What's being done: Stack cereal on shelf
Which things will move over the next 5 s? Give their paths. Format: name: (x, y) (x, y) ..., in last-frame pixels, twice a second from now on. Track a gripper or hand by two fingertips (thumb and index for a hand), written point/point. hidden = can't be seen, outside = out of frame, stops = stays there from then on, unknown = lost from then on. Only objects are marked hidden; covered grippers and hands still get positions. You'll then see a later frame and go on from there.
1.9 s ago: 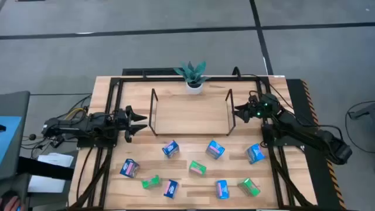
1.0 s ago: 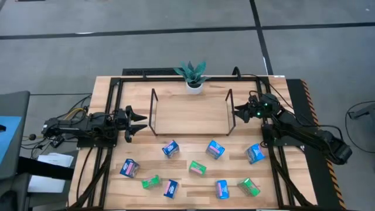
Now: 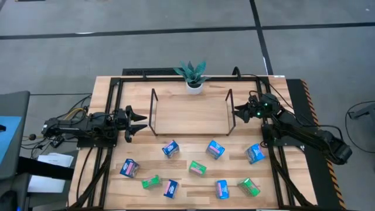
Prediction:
robot's left gripper: (146, 118)/(146, 125) (146, 117)/(146, 120) (144, 111)/(144, 112) (143, 109)/(141, 109) (143, 111)/(141, 112) (122, 92)/(117, 97) (131, 87)/(128, 92) (132, 87)/(129, 92) (132, 87)/(129, 92) (135, 90)/(133, 95) (136, 91)/(134, 96)
robot's right gripper: (231, 111)/(234, 107) (232, 108)/(236, 104) (232, 106)/(237, 104) (235, 97)/(234, 93) (243, 102)/(245, 97) (267, 125)/(271, 124) (302, 89)/(287, 82) (267, 85)/(256, 79) (231, 139)/(221, 133) (254, 142)/(262, 134) (253, 154)/(262, 147)

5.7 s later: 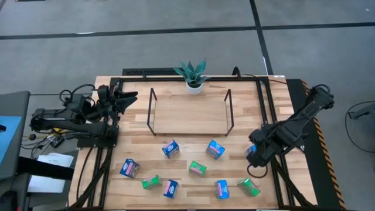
light blue cereal box: (255, 154) hidden hidden hidden hidden hidden hidden hidden (250, 144) (242, 131) (226, 110)
robot's right gripper: (253, 160)/(265, 150) (251, 155)/(263, 146) (249, 157)/(261, 149) (252, 154)/(264, 146) (248, 157)/(259, 150) (249, 157)/(258, 151) (251, 157)/(259, 151) (252, 156)/(257, 153) (253, 149)/(257, 146) (244, 130)/(247, 127) (232, 112)/(235, 108)

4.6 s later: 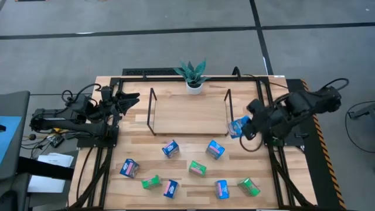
light blue cereal box: (240, 127) (223, 106) (206, 98) (188, 100) (174, 102) stops
robot's right gripper: (242, 127)/(245, 124) (229, 107)/(231, 104) (203, 95)/(205, 90) (184, 98)/(186, 94) (178, 102)/(178, 98) stops

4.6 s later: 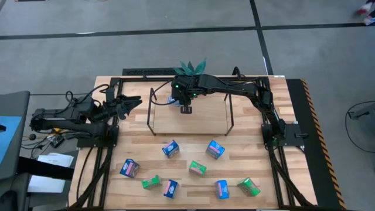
robot's right gripper: (179, 101)/(179, 97) (178, 100)/(178, 96) (178, 101)/(178, 96) (177, 101)/(177, 96) (176, 103)/(176, 98) (178, 105)/(178, 99) (178, 106)/(177, 98) (175, 104)/(175, 96) (173, 103)/(173, 94) (176, 85)/(177, 74) (187, 59)/(190, 49)

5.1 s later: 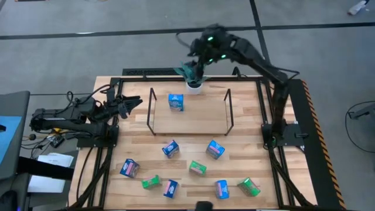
human hand on the left: outside outside outside (325, 15)/(320, 19) (328, 25)/(322, 28) (328, 35)/(323, 37) (325, 35)/(321, 37) (322, 32)/(318, 35) (322, 32)/(317, 36) (325, 33)/(321, 37) (327, 34)/(324, 37)
human hand on the right: outside outside outside outside outside outside outside (363, 66)/(362, 72) (367, 69)/(366, 74) (370, 71)/(369, 76) (369, 73)/(367, 78)
robot's right gripper: (184, 66)/(186, 57) (195, 59)/(197, 49) (197, 94)/(198, 85) (185, 104)/(186, 97) (183, 104)/(185, 98) (183, 103)/(184, 100) (182, 99)/(182, 97) (196, 71)/(197, 69) (209, 60)/(210, 58) (208, 59)/(209, 59) (226, 62)/(227, 61)

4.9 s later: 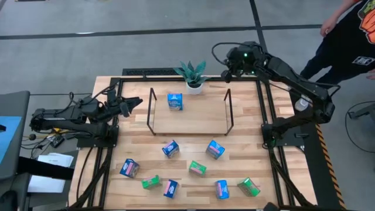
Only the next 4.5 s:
human hand on the left: (327, 33)/(323, 37) (329, 35)/(325, 38) (329, 37)/(325, 40) (321, 40)/(316, 43) (317, 44)/(310, 49) (319, 48)/(312, 55) (326, 45)/(320, 49) (336, 52)/(331, 56) (343, 88)/(338, 89) (345, 106)/(338, 104)
human hand on the right: (369, 72)/(367, 77) (372, 75)/(370, 79) outside outside outside (353, 59)/(352, 64) outside outside outside outside
robot's left gripper: (139, 97)/(142, 99) (139, 98)/(142, 99) (139, 97)/(142, 99) (139, 97)/(142, 99) (139, 97)/(142, 99) (139, 97)/(142, 99) (138, 96)/(142, 99) (139, 97)/(142, 100) (140, 99)/(143, 102) (142, 102)/(144, 107)
robot's right gripper: (223, 61)/(224, 61) (230, 70)/(231, 69) (248, 80)/(249, 79) (265, 82)/(265, 82) (244, 83)/(246, 82) (249, 89)/(251, 86) (253, 118)/(255, 114) (248, 151)/(250, 146) (234, 167)/(237, 158) (218, 158)/(223, 147)

